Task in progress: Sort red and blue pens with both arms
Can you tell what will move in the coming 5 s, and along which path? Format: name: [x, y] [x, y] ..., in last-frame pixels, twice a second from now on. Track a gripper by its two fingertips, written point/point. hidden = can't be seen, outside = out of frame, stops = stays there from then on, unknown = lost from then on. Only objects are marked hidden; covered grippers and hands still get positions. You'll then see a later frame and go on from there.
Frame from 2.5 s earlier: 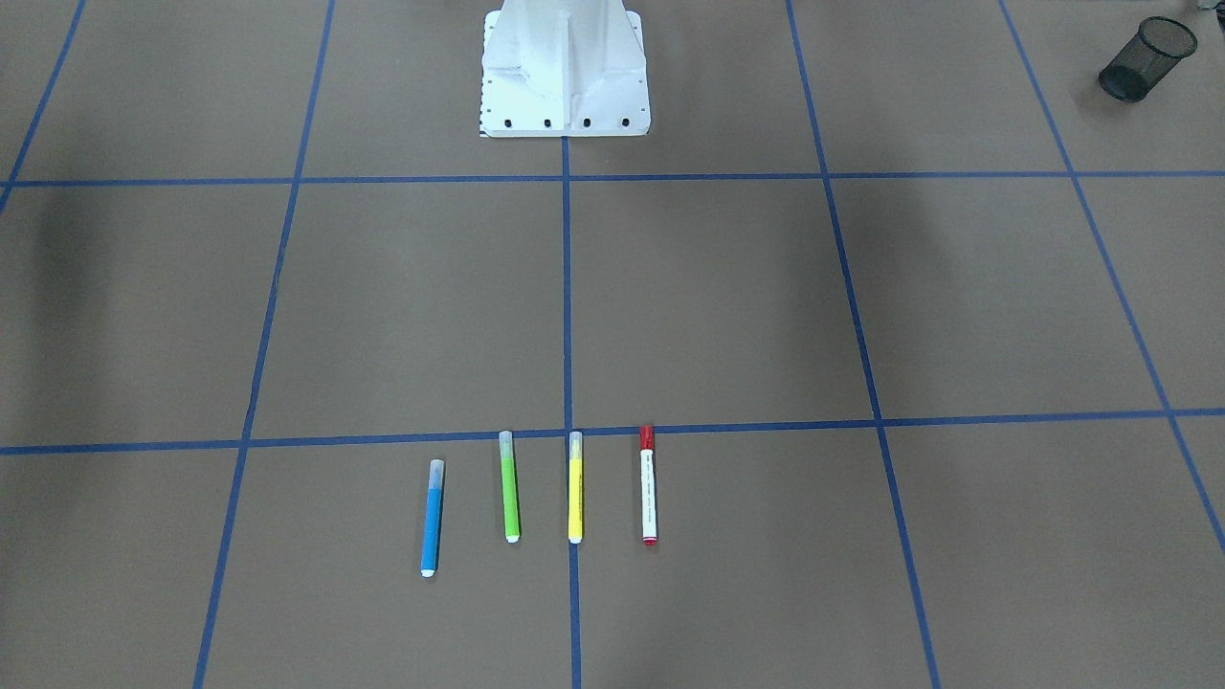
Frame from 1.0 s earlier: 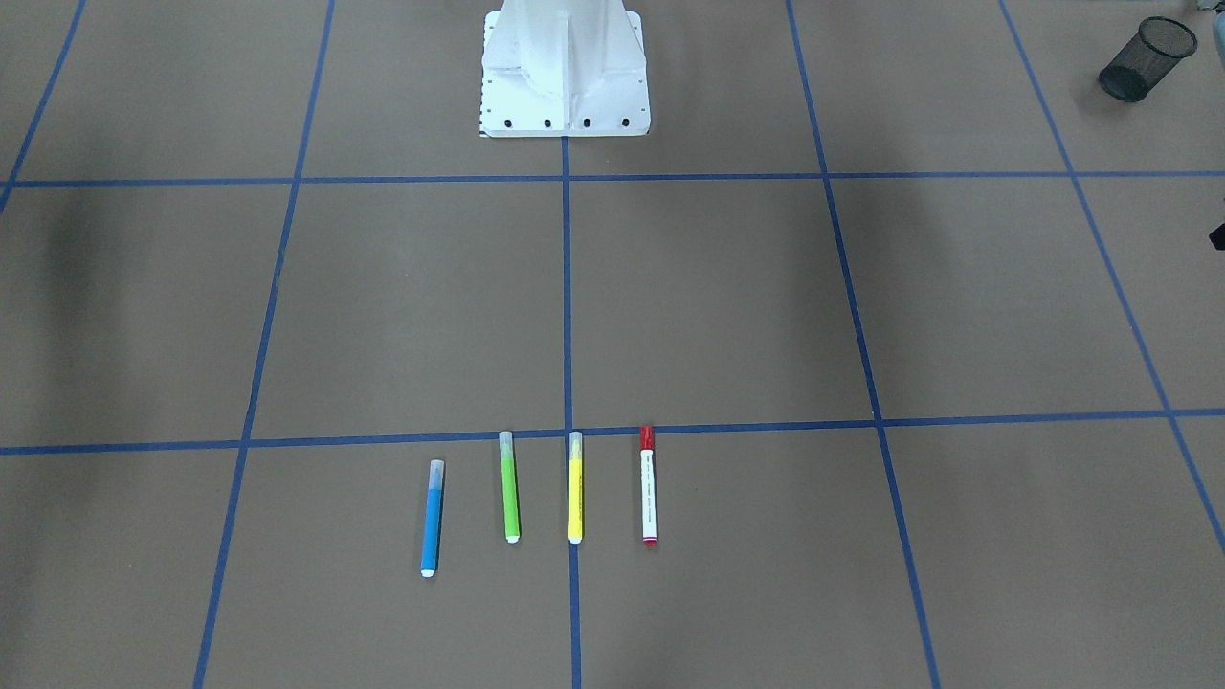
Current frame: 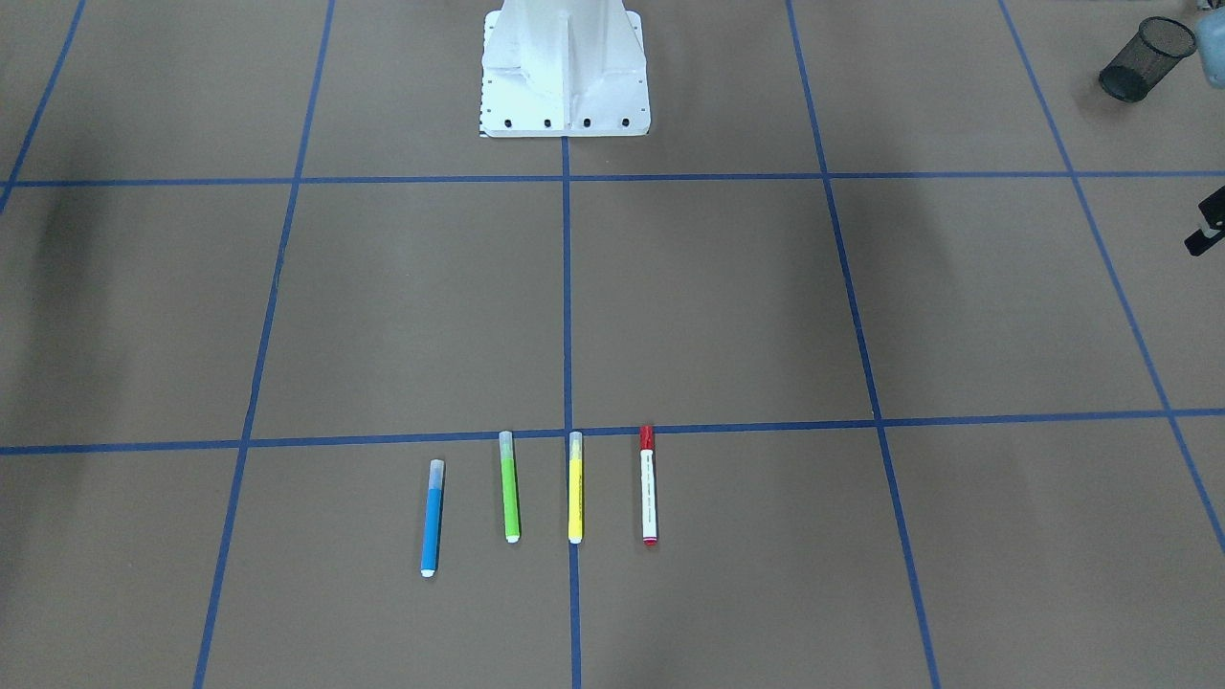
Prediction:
robot's left gripper: outside/[1189, 255] outside/[1188, 255] outside/[1180, 257] [1211, 280]/[1140, 267] [1064, 323]/[993, 311] [903, 377]/[831, 367] [770, 441]/[695, 432] [711, 486]/[642, 475] [680, 503]/[628, 492] [669, 512]/[626, 503] [664, 514]/[627, 506]
robot's right gripper: outside outside [96, 321]/[20, 342] [201, 332]/[127, 347] [211, 330]/[137, 346] [262, 346]/[187, 360] [303, 381]/[227, 392] [318, 412]/[240, 421] [329, 423]/[250, 432] [337, 425]/[257, 433] [339, 424]/[260, 433]

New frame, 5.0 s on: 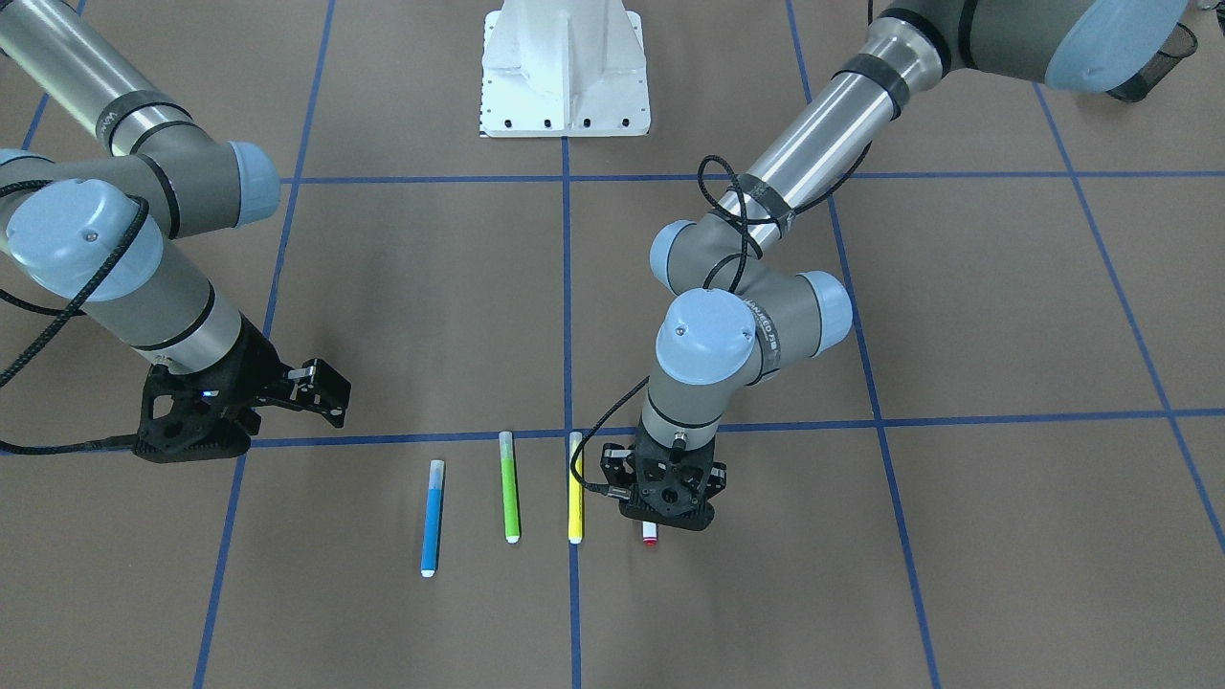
red and white marker: [649, 486] [646, 486] [644, 486] [641, 486] [789, 400] [938, 313] [1044, 231] [1116, 153] [1188, 76] [1217, 41] [1209, 42]
robot's left gripper: [663, 514]/[627, 506] [656, 511]/[632, 506] [652, 510]/[634, 506] [636, 509]/[623, 506] [691, 472]/[677, 469] [886, 353]/[873, 351] [1085, 266]/[1074, 264] outside outside outside outside
robot's right gripper: [339, 425]/[260, 433] [340, 427]/[261, 435] [344, 439]/[266, 448] [358, 453]/[281, 460] [378, 467]/[299, 473] [391, 491]/[310, 496] [396, 506]/[313, 509] [401, 518]/[318, 520] stops

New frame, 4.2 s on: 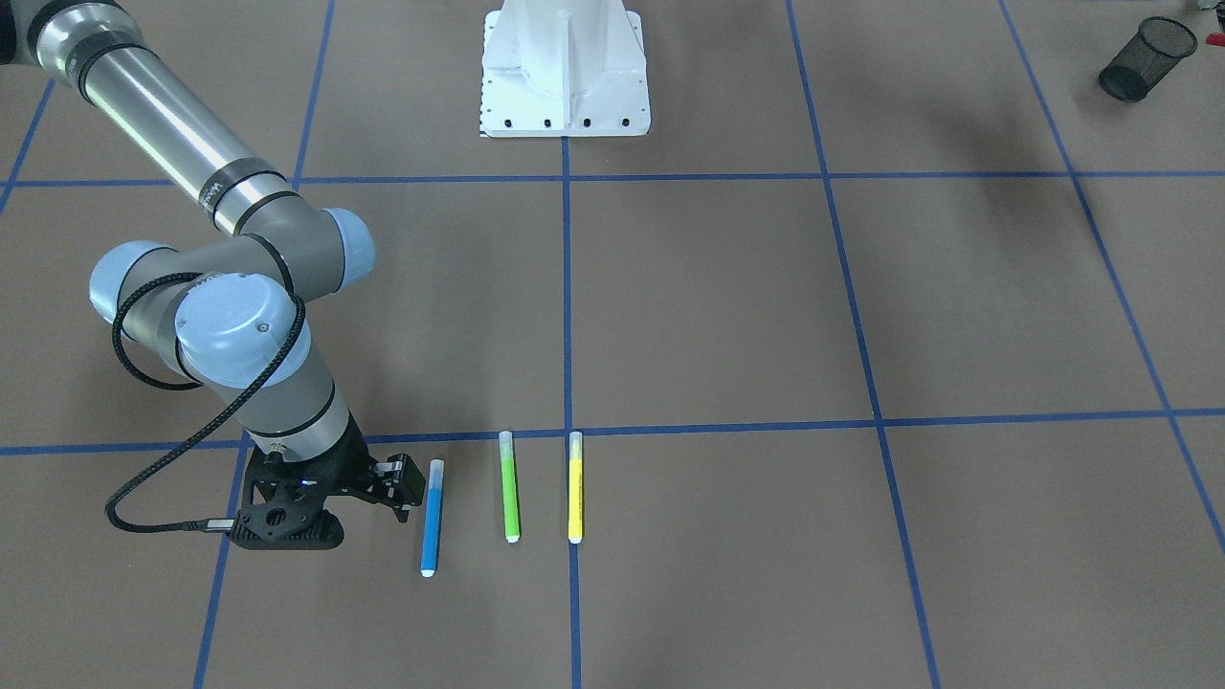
red and white marker: [1221, 40] [1213, 42] [1206, 43] [1200, 45] [1200, 47] [1197, 48] [1189, 49] [1178, 51] [1166, 52] stops
robot's left gripper: outside outside outside [1219, 62]/[1211, 62] [1222, 63]/[1213, 64] [1214, 65]/[1205, 66] [1188, 64]/[1180, 65] [1181, 64]/[1171, 66] [1196, 57]/[1155, 62] [1214, 50]/[1164, 57] outside
robot's right gripper: [405, 520]/[323, 522] [406, 520]/[325, 521] [408, 519]/[327, 520] [412, 517]/[331, 518] [424, 513]/[344, 514] [433, 511]/[354, 512] [442, 509]/[363, 509] [449, 508]/[371, 507] [469, 508]/[390, 505] stops

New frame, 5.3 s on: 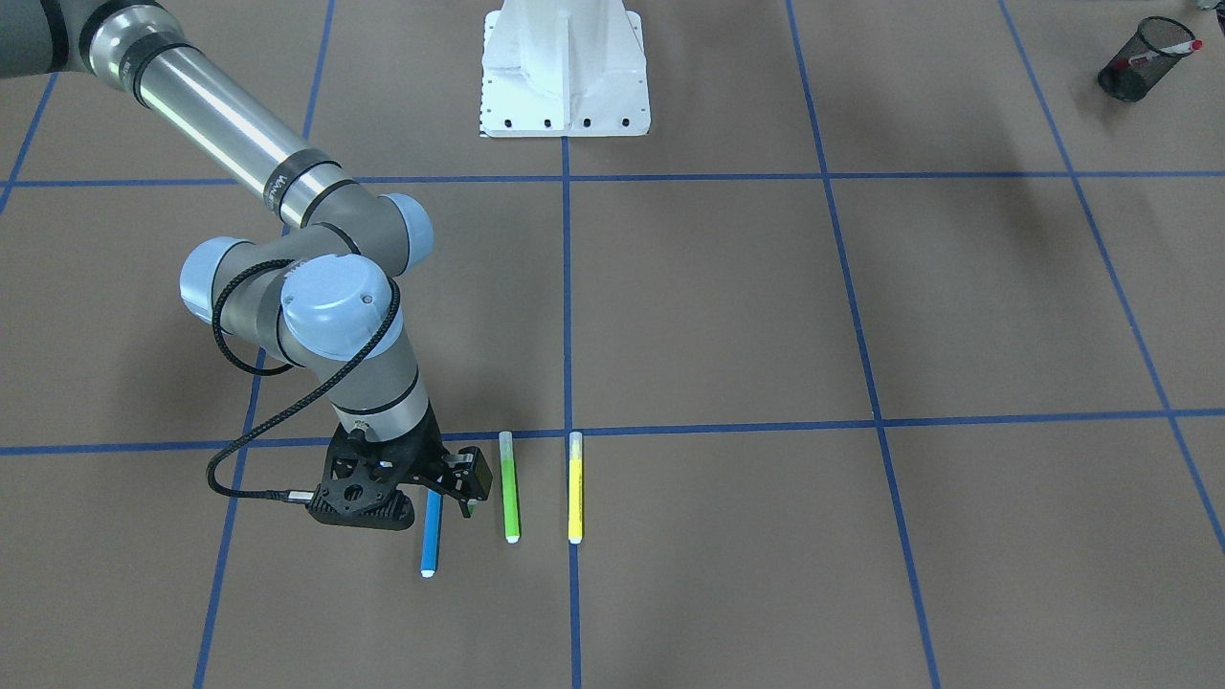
blue pen: [433, 517] [433, 517] [433, 517] [433, 517] [433, 517] [433, 517] [433, 519] [339, 494] [245, 470] hidden hidden
robot's left gripper: outside outside outside outside outside outside outside outside outside outside/[1199, 422] outside/[1166, 429]
robot's right gripper: [469, 517]/[391, 512] [465, 554]/[394, 541] [462, 565]/[402, 554] [459, 561]/[404, 554] [455, 555]/[409, 550] [450, 551]/[411, 548] [435, 556]/[421, 555] [361, 560]/[346, 559] [182, 472]/[167, 471] outside outside

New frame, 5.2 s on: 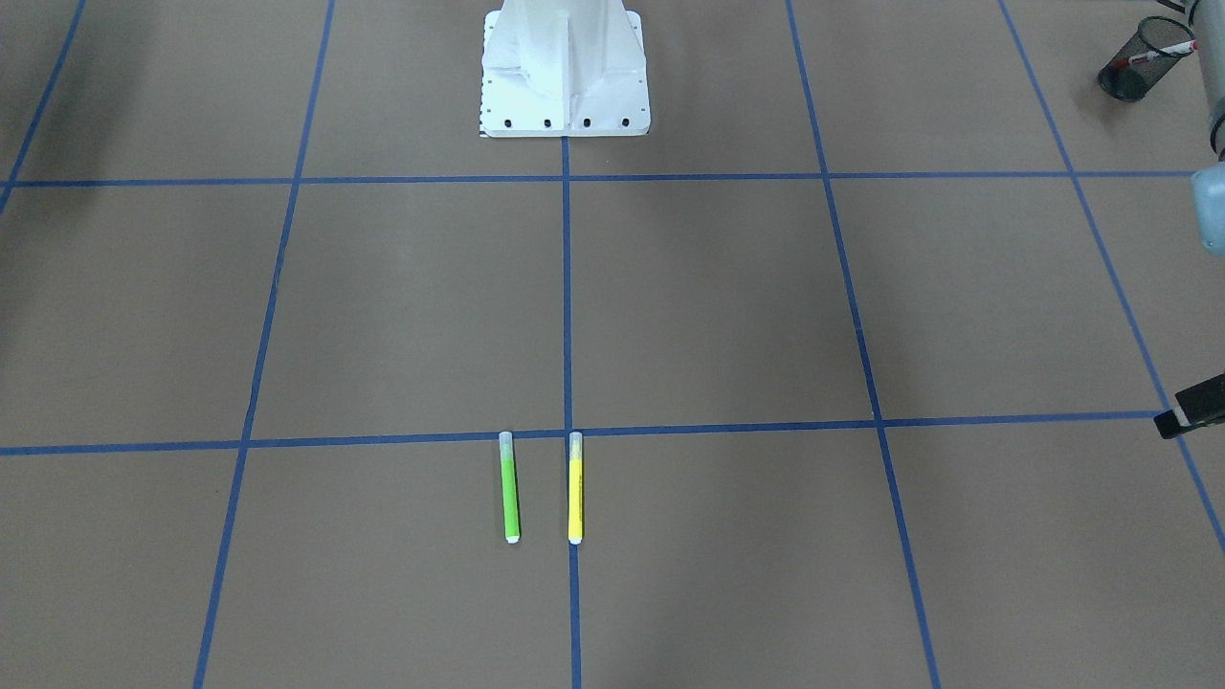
robot's left gripper: outside/[1158, 432] [1215, 433]/[1142, 434] [1214, 431]/[1141, 432] [1214, 429]/[1140, 429] [1214, 428]/[1140, 428] [1215, 427]/[1140, 426] [1216, 425]/[1140, 424] [1215, 415]/[1139, 415] [1214, 410]/[1137, 410] stops

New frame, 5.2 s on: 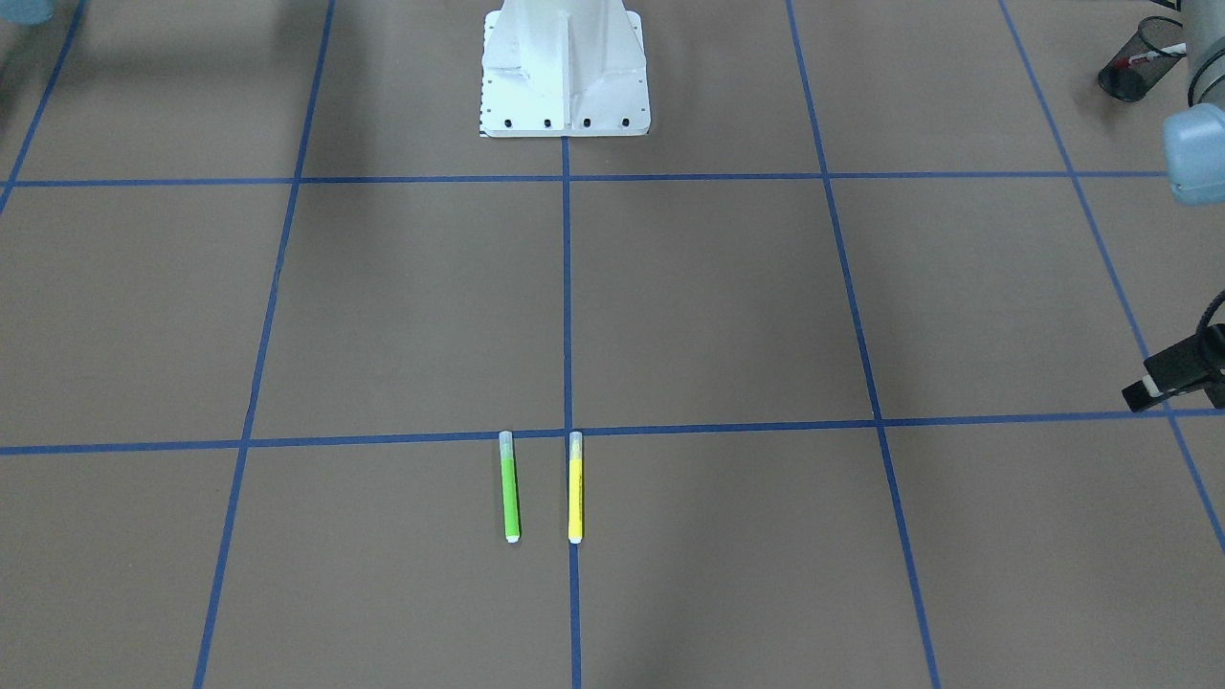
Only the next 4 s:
robot's left gripper: [1209, 403]/[1133, 404] [1209, 402]/[1133, 403] [1210, 402]/[1134, 403] [1211, 402]/[1135, 403] [1212, 402]/[1135, 403] [1218, 404]/[1140, 405] outside/[1171, 415] outside/[1214, 420] outside/[1196, 397]

